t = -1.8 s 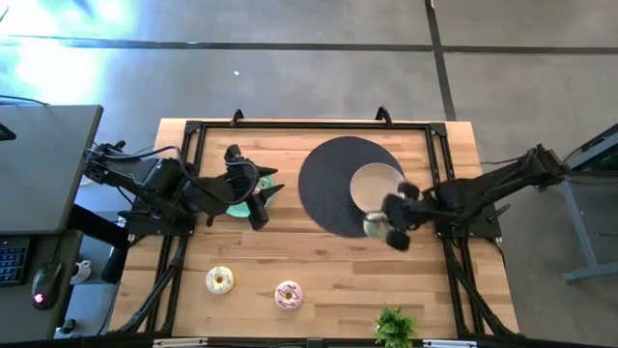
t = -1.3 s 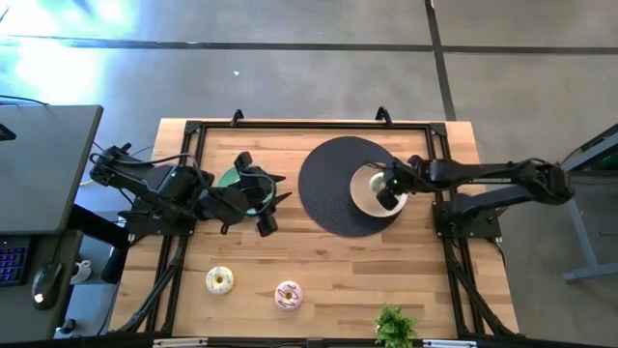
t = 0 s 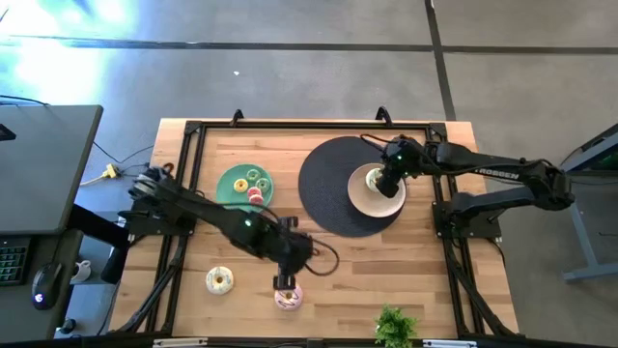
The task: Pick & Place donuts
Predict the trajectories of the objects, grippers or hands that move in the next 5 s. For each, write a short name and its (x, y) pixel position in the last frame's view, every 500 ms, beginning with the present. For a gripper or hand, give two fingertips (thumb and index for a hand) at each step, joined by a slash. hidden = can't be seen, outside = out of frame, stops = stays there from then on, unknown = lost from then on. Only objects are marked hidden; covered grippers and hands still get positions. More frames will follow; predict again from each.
pink striped donut: (289, 295) (289, 295) (289, 295) (295, 287) (323, 248) (352, 208) (370, 184) (370, 184) (368, 189) (363, 193) (363, 194)
robot's left gripper: (302, 250)/(302, 263) (297, 270)/(297, 282) (290, 279)/(290, 287) (290, 276)/(290, 290) (296, 276)/(296, 281) (352, 206)/(353, 208) (376, 182)/(376, 182) (368, 182)/(368, 184) (359, 183)/(363, 192) (361, 179)/(366, 189) (339, 182)/(342, 194)
robot's right gripper: (380, 171)/(384, 166) (365, 190)/(367, 183) (364, 199)/(365, 192) (363, 197)/(365, 191) (363, 196)/(365, 189) (378, 190)/(379, 183) (393, 164)/(397, 157) (390, 166)/(393, 159) (389, 167)/(392, 160) (388, 170)/(392, 163) (387, 178)/(390, 171)

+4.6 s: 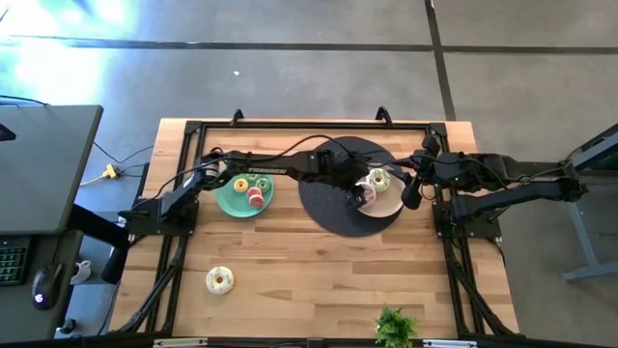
white sprinkled donut: (220, 280) (220, 280) (220, 280) (220, 280) hidden hidden hidden (220, 280) hidden (347, 214) (352, 214)
robot's left gripper: (360, 178)/(364, 189) (329, 180)/(332, 193) (279, 193)/(283, 207) (245, 230)/(246, 244) (228, 253)/(231, 265) (213, 266)/(216, 277) (217, 264)/(220, 276) (223, 271)/(224, 274) (297, 230)/(298, 231) (351, 211)/(351, 212) (355, 213)/(355, 214)
robot's right gripper: (389, 171)/(392, 163) (387, 180)/(389, 173) (385, 187)/(386, 180) (357, 205)/(358, 198) (342, 213)/(341, 205) (342, 213)/(341, 205) (343, 213)/(341, 206) (343, 213)/(342, 206) (347, 213)/(346, 205) (374, 218)/(370, 210) (367, 220)/(362, 214)

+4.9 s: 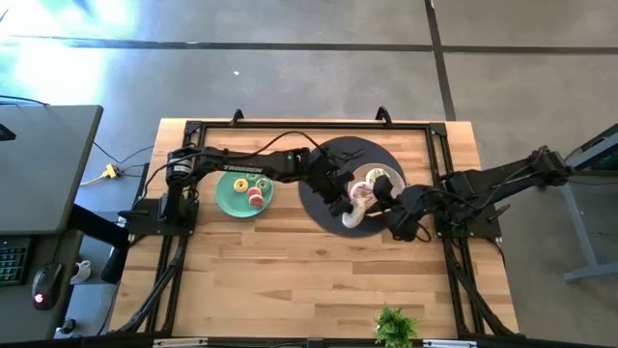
white sprinkled donut: (352, 214) (349, 217) (349, 218) (350, 218) (350, 219) (351, 219) (352, 218) (374, 201) (391, 186) stops
robot's left gripper: (355, 211)/(356, 212) (351, 217)/(352, 217) (351, 217)/(351, 218) (351, 217)/(351, 218) (351, 218)/(351, 219) (352, 218)/(353, 219) (353, 215)/(354, 218) (355, 195)/(359, 205) stops
robot's right gripper: (370, 219)/(366, 213) (366, 219)/(363, 212) (365, 214)/(363, 207) (367, 229)/(363, 222) (359, 230)/(353, 219) (358, 229)/(351, 217) (359, 226)/(356, 221) (372, 209)/(372, 207) (391, 179)/(392, 178) (388, 189)/(389, 187) (381, 197)/(385, 189)

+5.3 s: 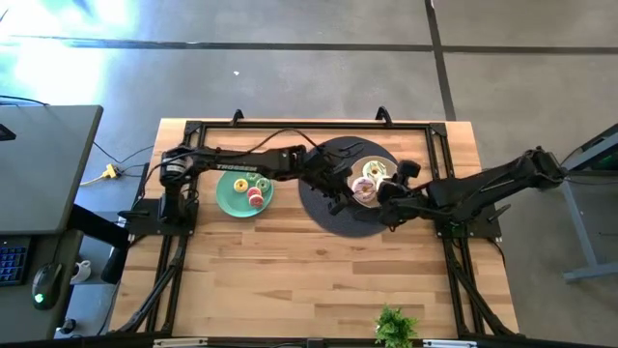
robot's left gripper: (354, 195)/(357, 206) (306, 176)/(310, 190) (254, 168)/(257, 184) (253, 189)/(254, 204) (237, 187)/(236, 201) (238, 191)/(237, 206) (243, 195)/(242, 209) stops
robot's right gripper: (380, 189)/(384, 180) (403, 171)/(408, 161) (402, 184)/(404, 174) (401, 191)/(402, 182) (410, 188)/(411, 178) (410, 188)/(411, 178) (410, 187)/(411, 178) (410, 190)/(410, 181) (402, 217)/(400, 207) (399, 224)/(396, 213) (396, 228)/(393, 218)

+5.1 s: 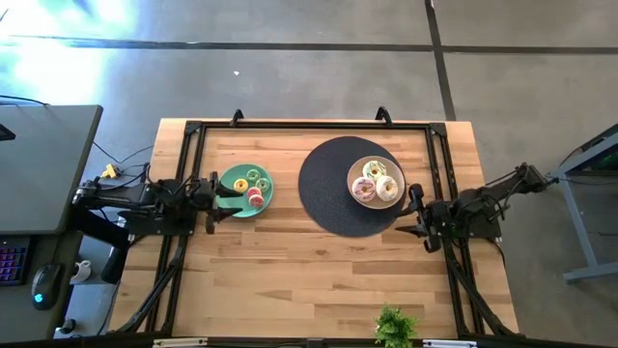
gloved hand: outside outside outside outside outside outside (5, 321)/(14, 304) (24, 290)/(37, 275) (28, 285)/(43, 270) (27, 287)/(44, 270) outside

